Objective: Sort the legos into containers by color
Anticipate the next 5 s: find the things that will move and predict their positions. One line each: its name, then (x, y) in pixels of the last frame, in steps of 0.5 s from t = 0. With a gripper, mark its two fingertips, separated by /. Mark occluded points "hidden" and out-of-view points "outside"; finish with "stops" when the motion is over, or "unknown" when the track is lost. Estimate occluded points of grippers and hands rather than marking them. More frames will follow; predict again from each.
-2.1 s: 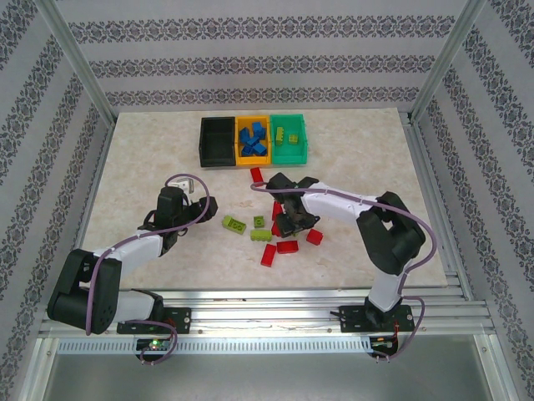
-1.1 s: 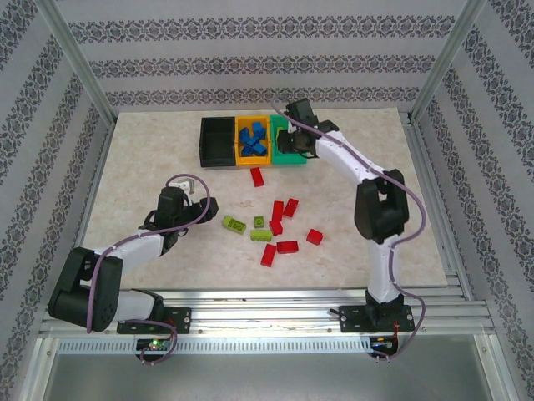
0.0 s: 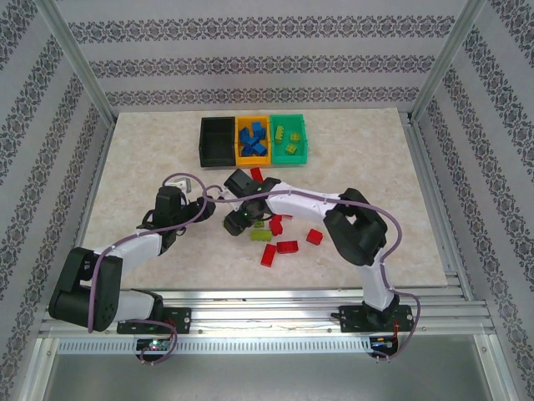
small lime green brick: (227, 221) (227, 221) (227, 221) (227, 221) (227, 221) (227, 221) hidden hidden hidden (281, 140) (280, 143)
robot's right gripper: (232, 227)/(244, 217) (233, 230)/(242, 222) (243, 216)/(250, 212) (273, 156)/(281, 156) (280, 129)/(295, 131) (245, 186)/(259, 182) (222, 219)/(235, 210) (223, 225)/(235, 216) (235, 206)/(243, 202) (283, 136)/(293, 138) (271, 164)/(285, 165)

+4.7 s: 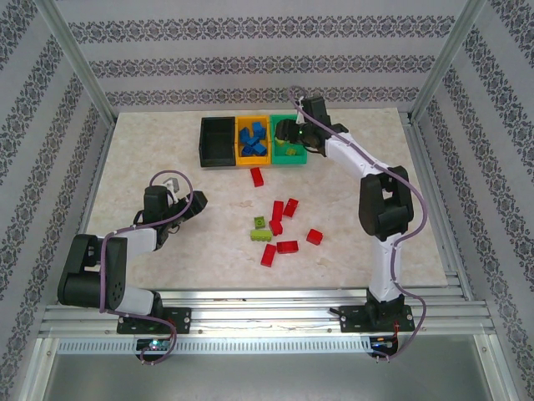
long lime green brick: (261, 236) (261, 236) (261, 236) hidden hidden hidden hidden (287, 144) stops
small lime green brick: (259, 222) hidden hidden hidden hidden hidden (259, 222) (259, 222) (259, 222) (255, 229) (244, 247)
robot's right gripper: (279, 131)/(292, 133) (265, 187)/(279, 185) (253, 235)/(265, 226) (255, 241)/(265, 229) (256, 248)/(265, 235) (257, 239)/(264, 231) (276, 164)/(286, 163) (283, 123)/(297, 124) (256, 181)/(271, 177) (253, 215)/(268, 208) (252, 228)/(264, 219)

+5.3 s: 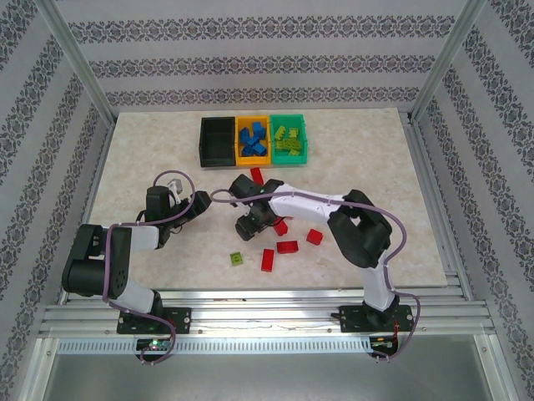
small lime green brick: (236, 259) hidden hidden hidden (282, 147) stops
robot's left gripper: (195, 207)/(209, 197) (195, 206)/(209, 197) (195, 206)/(209, 197) (195, 206)/(209, 197) (196, 205)/(209, 196) (214, 199)/(230, 194) (239, 187)/(260, 185) (246, 179)/(267, 179) (247, 180)/(259, 182) (239, 190)/(244, 191) (220, 148)/(226, 148)
robot's right gripper: (246, 234)/(259, 224) (229, 258)/(244, 247) (234, 258)/(244, 250) (267, 180)/(279, 178) (275, 138)/(291, 135) (286, 189)/(303, 184) (290, 195)/(306, 192) (317, 188)/(333, 192) (314, 186)/(329, 190) stops

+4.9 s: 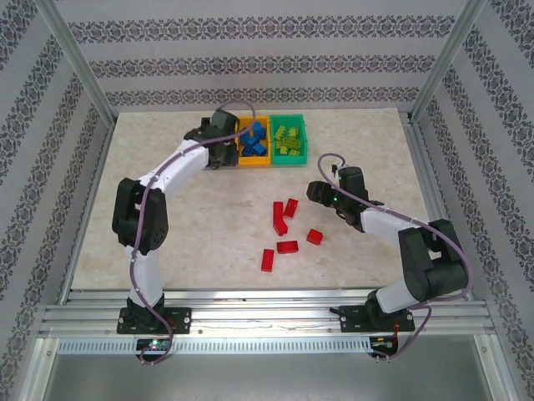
long red brick: (290, 208) (290, 208) (290, 208) (290, 208) (290, 208) (290, 208) (289, 207) hidden hidden (222, 148) (220, 147)
robot's left gripper: (223, 158)/(229, 158) (215, 147)/(234, 148) (254, 182)/(272, 188) (272, 191)/(289, 199) (287, 198)/(302, 209) (285, 202)/(299, 213) (284, 204)/(291, 210) (264, 179)/(271, 183) (224, 147)/(231, 149) (210, 132)/(227, 134) (232, 172)/(248, 174)
robot's right gripper: (311, 188)/(326, 191) (311, 188)/(326, 192) (309, 188)/(324, 193) (322, 186)/(334, 194) stops

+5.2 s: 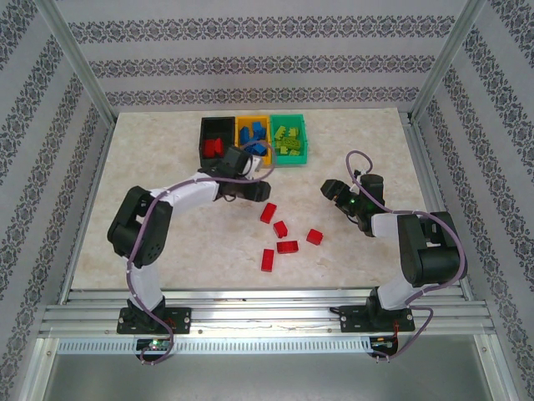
long red brick: (268, 213) (268, 213) (265, 213) (264, 212) (239, 179) (223, 150) (219, 137) stops
robot's left gripper: (250, 188)/(265, 192) (259, 202)/(274, 207) (259, 207)/(271, 213) (261, 208)/(267, 211) (239, 185)/(245, 186) (214, 131)/(220, 131) (214, 137)/(227, 136) (243, 173)/(256, 175) (270, 212)/(283, 221) (271, 219)/(285, 233) (272, 225)/(283, 237)

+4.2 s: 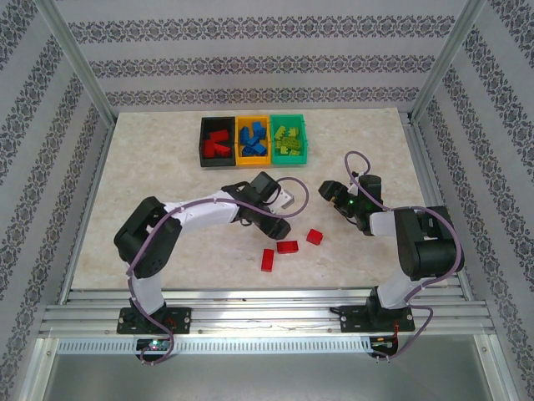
robot's left gripper: (270, 219)/(284, 231) (272, 220)/(285, 235) (274, 226)/(282, 235) (266, 219)/(274, 225) (233, 179)/(242, 182) (214, 140)/(225, 141) (215, 138)/(234, 139) (254, 181)/(272, 189) (290, 208)/(306, 223) (304, 230)/(319, 246) (311, 228)/(325, 241)

